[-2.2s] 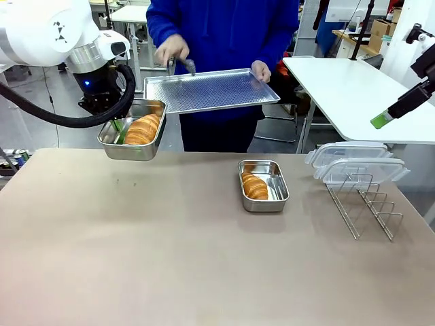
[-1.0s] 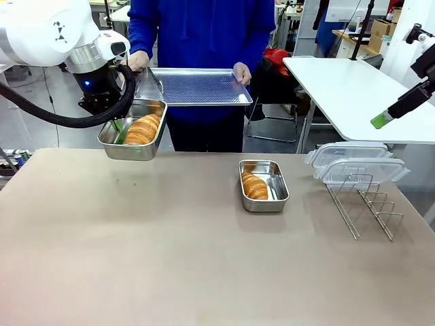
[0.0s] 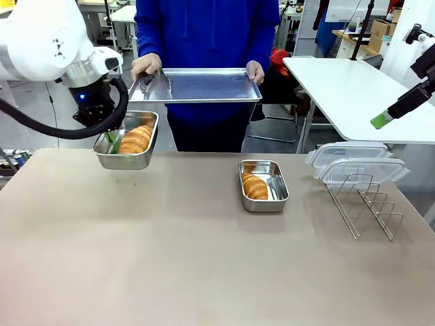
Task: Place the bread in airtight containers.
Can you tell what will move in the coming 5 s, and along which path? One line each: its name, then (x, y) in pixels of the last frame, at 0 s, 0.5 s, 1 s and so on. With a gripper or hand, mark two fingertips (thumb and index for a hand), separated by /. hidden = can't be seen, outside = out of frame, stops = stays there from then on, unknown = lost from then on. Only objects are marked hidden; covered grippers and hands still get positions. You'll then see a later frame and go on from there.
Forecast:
steel food container: (126, 140) (130, 158) (133, 176) (136, 190) stops
croissant: (135, 141) (138, 159) (141, 177) (143, 192) stops
metal baking tray: (195, 86) (198, 85) (200, 85) (209, 82) (239, 71) (270, 60) (287, 49) (309, 53) (338, 72) (346, 85) (344, 87)
metal tongs: (155, 80) (157, 79) (160, 78) (171, 76) (214, 68) (258, 60) (289, 51) (316, 56) (348, 77) (354, 90) (351, 92)
hand on the left: (150, 72)/(135, 79) (153, 71)/(137, 79) (157, 69)/(139, 78) (167, 67)/(150, 77) (206, 61)/(195, 73) (245, 55)/(241, 68) (278, 52)/(276, 60) (307, 58)/(305, 65) (343, 79)/(341, 87) (352, 93)/(348, 100) (331, 96)/(326, 104)
hand on the right: (251, 78)/(258, 82) (254, 78)/(260, 82) (256, 79)/(262, 82) (260, 76)/(265, 79) (267, 62)/(272, 65) (274, 48)/(280, 50) (273, 35)/(279, 37) (284, 39)/(289, 41) outside outside outside
robot's left gripper: (115, 142)/(114, 142) (119, 168)/(118, 168) (123, 187)/(122, 187) (128, 191)/(119, 191) (133, 184)/(113, 186) (114, 149)/(86, 150) (49, 104)/(30, 96) (13, 101)/(1, 87) stops
robot's right gripper: (386, 118)/(373, 125) (386, 118)/(373, 125) (386, 118)/(373, 125) (386, 118)/(373, 125) (386, 118)/(373, 125) (386, 118)/(373, 125) (386, 118)/(373, 125) (386, 118)/(373, 125) (386, 118)/(373, 125) (393, 118)/(380, 127) (400, 128)/(405, 152)

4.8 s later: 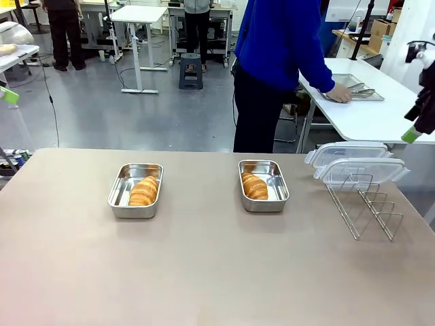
clear plastic lid: (362, 171) (362, 171) (362, 171) (362, 171) (362, 171) (362, 171) (362, 171) (362, 170) (364, 162) (366, 136) (368, 109)
hand on the left: (351, 94)/(347, 101) (300, 101)/(294, 110) (286, 108)/(278, 116) (271, 116)/(263, 123) (260, 117)/(254, 122) (272, 108)/(266, 113) (253, 108)/(249, 113) (223, 110)/(220, 116) (185, 117)/(183, 125) (179, 127)/(178, 134) (173, 137)/(172, 143)
hand on the right: outside (301, 64)/(299, 69) outside outside outside outside outside (274, 100)/(272, 105) (269, 112)/(265, 118) (265, 126)/(263, 132) (262, 140)/(260, 146)
robot's right gripper: (408, 121)/(404, 140) (387, 144)/(401, 172) (380, 155)/(391, 182) (377, 156)/(390, 183) (372, 150)/(383, 177) (366, 152)/(378, 177) (367, 167)/(369, 172) (368, 165)/(371, 171) (372, 163)/(373, 166) (388, 134)/(389, 137) (392, 102)/(393, 106)

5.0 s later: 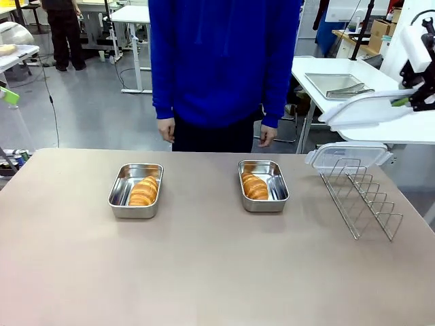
clear plastic lid: (368, 109) (321, 101) (296, 99) (297, 101) (298, 103) (299, 104) (299, 104) (291, 105) (274, 112) (265, 131) (265, 155)
hand on the left: (173, 137)/(172, 143) (154, 146)/(152, 153) (173, 147)/(171, 155) (208, 136)/(207, 144) (242, 124)/(244, 133) (270, 115)/(273, 125) (268, 114)/(270, 123) (262, 112)/(264, 122) (250, 112)/(251, 124) (243, 124)/(234, 139) (244, 148)/(234, 164)
hand on the right: (262, 140)/(260, 146) (246, 139)/(243, 145) (260, 145)/(257, 151) (277, 127)/(273, 136) (294, 109)/(290, 121) (308, 94)/(303, 109) (308, 93)/(302, 108) (302, 96)/(299, 107) (288, 104)/(290, 108) (285, 116)/(277, 122) (284, 144)/(288, 152)
robot's right gripper: (392, 102)/(393, 106) (334, 94)/(336, 99) (307, 94)/(309, 98) (309, 99)/(311, 103) (309, 99)/(311, 103) (310, 99)/(311, 103) (309, 96)/(313, 104) (312, 79)/(326, 109) (354, 25)/(368, 66) (434, 8)/outside outside

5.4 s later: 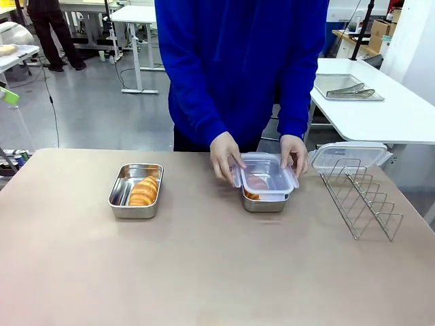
hand on the left: (245, 167)/(233, 184) (243, 173)/(233, 187) (244, 173)/(238, 187) (244, 173)/(238, 190) (245, 181)/(245, 194) (253, 197)/(259, 203) (238, 167)/(232, 174) (170, 138)/(169, 144) (157, 144)/(156, 150) (163, 143)/(161, 151) (174, 142)/(173, 150)
hand on the right: (283, 166)/(297, 177) (281, 172)/(293, 182) (281, 173)/(289, 183) (281, 173)/(290, 182) (275, 168)/(282, 177) (259, 154)/(269, 166) (262, 146)/(271, 157) (251, 128)/(251, 135) (242, 134)/(240, 141) (248, 142)/(245, 149) (256, 141)/(253, 148)
robot's left gripper: (14, 103)/(2, 89) (14, 103)/(2, 89) (14, 103)/(2, 89) (14, 103)/(2, 89) (14, 103)/(2, 89) (14, 103)/(2, 89) (14, 103)/(2, 89) (14, 103)/(2, 89) (14, 103)/(2, 89) (15, 103)/(3, 89) (78, 115)/(57, 109)

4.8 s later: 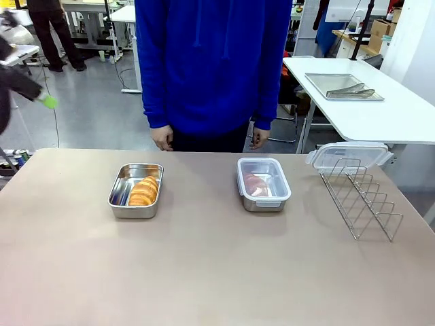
hand on the right: (255, 141)/(251, 148) (258, 142)/(255, 149) (267, 140)/(260, 145) (296, 132)/(278, 132) (270, 134)/(268, 142) (260, 141)/(256, 148) stops
robot's left gripper: (49, 106)/(32, 98) (116, 132)/(90, 126) (138, 163)/(109, 155) (134, 183)/(105, 177) (131, 183)/(102, 180) (98, 130)/(70, 130) (23, 92)/(4, 91) outside outside stops
robot's right gripper: outside outside outside outside outside outside (408, 71)/(414, 100) (374, 109)/(379, 136) (373, 112)/(379, 138) (360, 128)/(366, 151) (356, 138)/(362, 159)

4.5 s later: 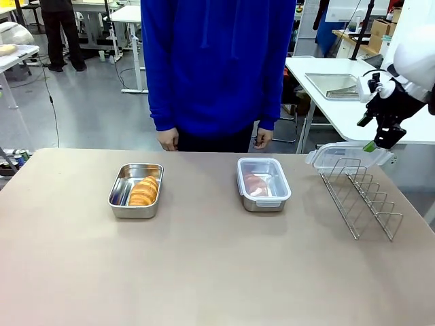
clear plastic lid: (349, 156) (349, 156) (350, 152) (350, 147) (350, 133) (346, 108) (342, 97) (336, 105) (334, 109) (335, 109) (338, 107)
wire rack: (360, 198) (360, 198) (359, 196) (358, 193) (357, 190) stops
hand on the left: (177, 143)/(176, 151) (176, 143)/(175, 151) (176, 143)/(175, 151) (176, 143)/(176, 151) (177, 143)/(177, 151) (178, 144)/(177, 151) (178, 144)/(177, 151) (178, 144)/(177, 151) (189, 131)/(192, 141) (279, 112)/(277, 143) (297, 125)/(300, 137)
hand on the right: (258, 141)/(255, 148) (258, 141)/(255, 148) (259, 141)/(255, 148) (259, 141)/(255, 148) (259, 141)/(255, 148) (259, 141)/(256, 148) (260, 141)/(256, 148) (260, 141)/(256, 148) (270, 128)/(267, 134) (328, 89)/(331, 103) (341, 99)/(349, 99)
robot's right gripper: (360, 128)/(366, 151) (356, 138)/(362, 159) (357, 148)/(357, 148) (358, 142)/(359, 146) (367, 124)/(368, 129) (378, 79)/(380, 85) (348, 93)/(351, 100) (346, 97)/(349, 104) stops

